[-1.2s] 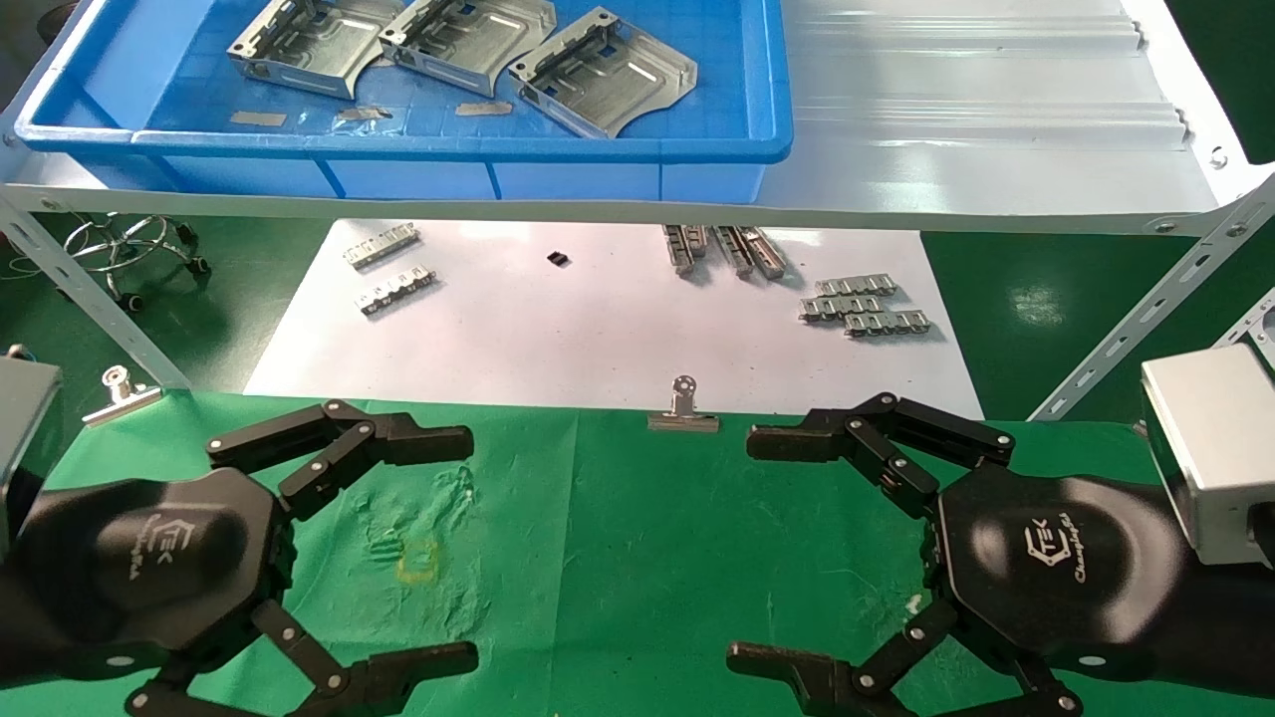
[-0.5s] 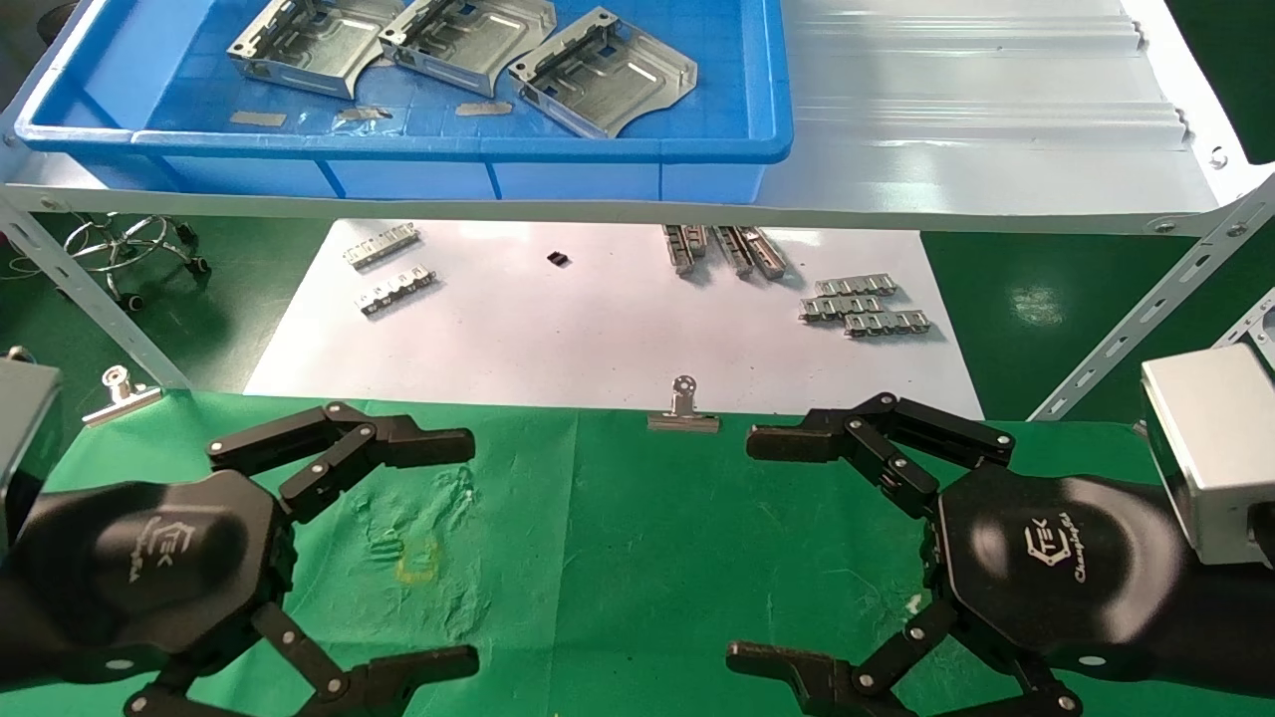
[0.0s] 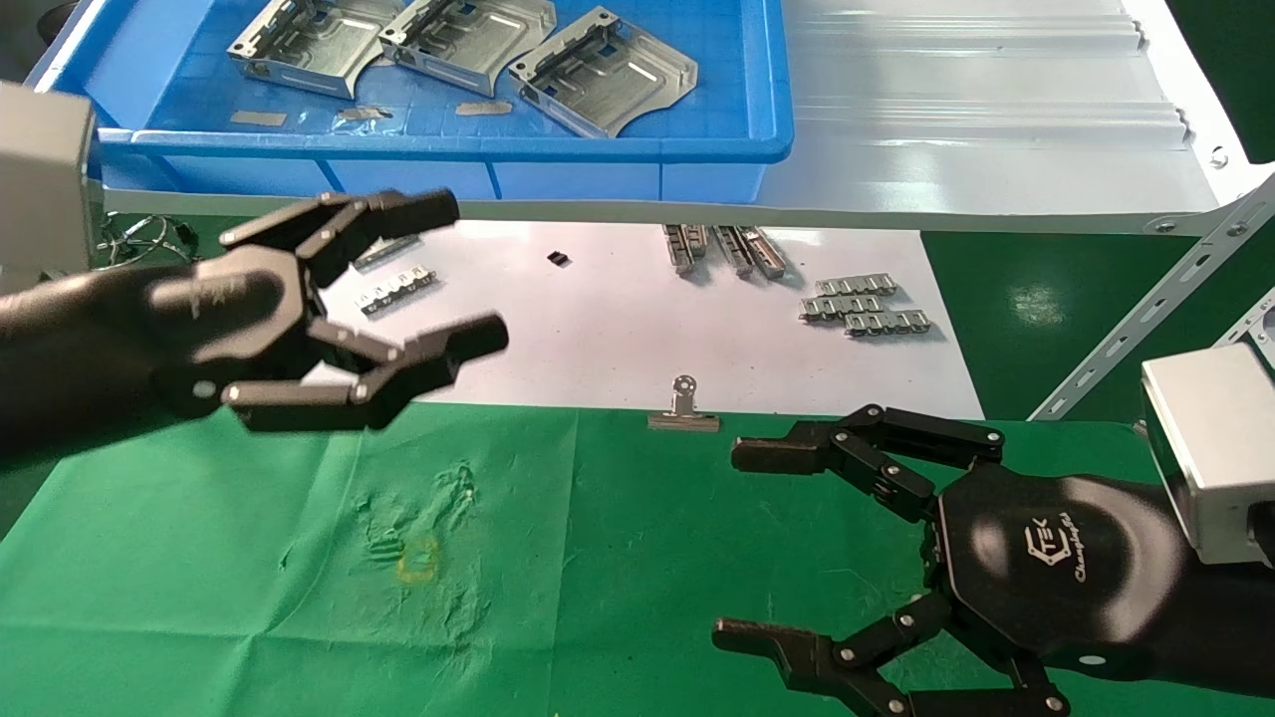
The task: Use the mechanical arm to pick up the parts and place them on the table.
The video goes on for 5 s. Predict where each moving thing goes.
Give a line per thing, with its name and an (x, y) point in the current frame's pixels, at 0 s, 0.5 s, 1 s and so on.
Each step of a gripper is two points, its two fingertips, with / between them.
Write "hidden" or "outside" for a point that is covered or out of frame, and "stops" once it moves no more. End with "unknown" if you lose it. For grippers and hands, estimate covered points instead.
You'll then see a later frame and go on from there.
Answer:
silver metal bracket: (468, 34) (468, 34) (468, 34) (462, 32) (453, 29) (449, 17) (447, 10) (445, 15) (443, 22) (453, 28) (478, 48)
silver metal bracket: (315, 40) (315, 40) (315, 40) (319, 37) (325, 34) (349, 45) (361, 52) (355, 53) stops
robot's left gripper: (470, 338)/(432, 234) (477, 95)/(416, 40) (478, 46)/(409, 2) (444, 30)/outside (420, 23)/(371, 2) (414, 11)/(393, 2) outside (401, 6)/outside (408, 4)/outside (419, 20)/(392, 7) (430, 40)/(418, 34)
robot's right gripper: (669, 650)/(682, 470) (652, 605)/(661, 501) (647, 566)/(650, 534) (647, 555)/(648, 544) stops

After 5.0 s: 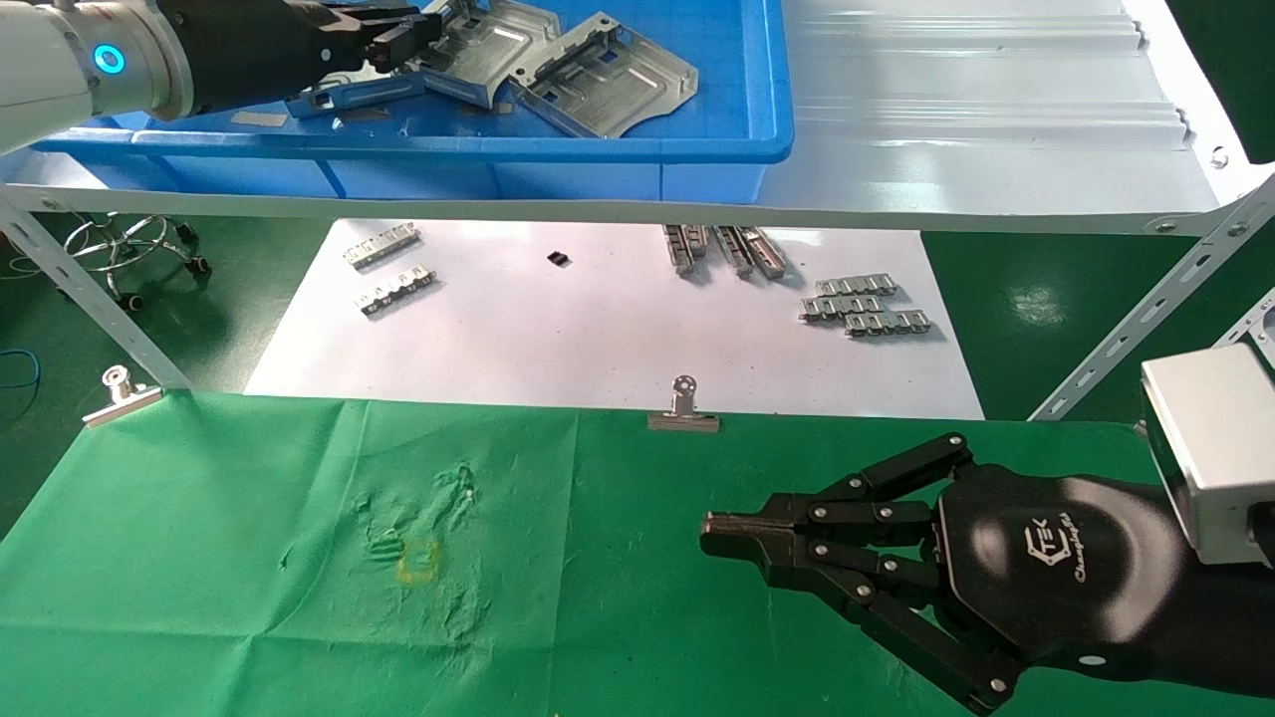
silver metal bracket: (478, 48) (473, 12) (450, 12) (407, 272) (375, 497) (388, 584) (395, 581) (401, 571) stops
robot's left gripper: (430, 40)/(418, 34) outside outside (337, 165)/(331, 147) (347, 485)/(349, 468) (370, 571)/(373, 556) (378, 548)/(380, 535) (384, 537)/(386, 518) (396, 543)/(397, 491) (421, 556)/(418, 461) (434, 573)/(428, 450)
robot's right gripper: (647, 555)/(648, 545) (647, 555)/(648, 545) (647, 555)/(648, 545) (647, 555)/(648, 545) (647, 555)/(648, 545) (647, 555)/(648, 545) (647, 555)/(648, 545) (647, 555)/(648, 545) (647, 555)/(648, 544) (647, 572)/(651, 528) (655, 616)/(665, 493)

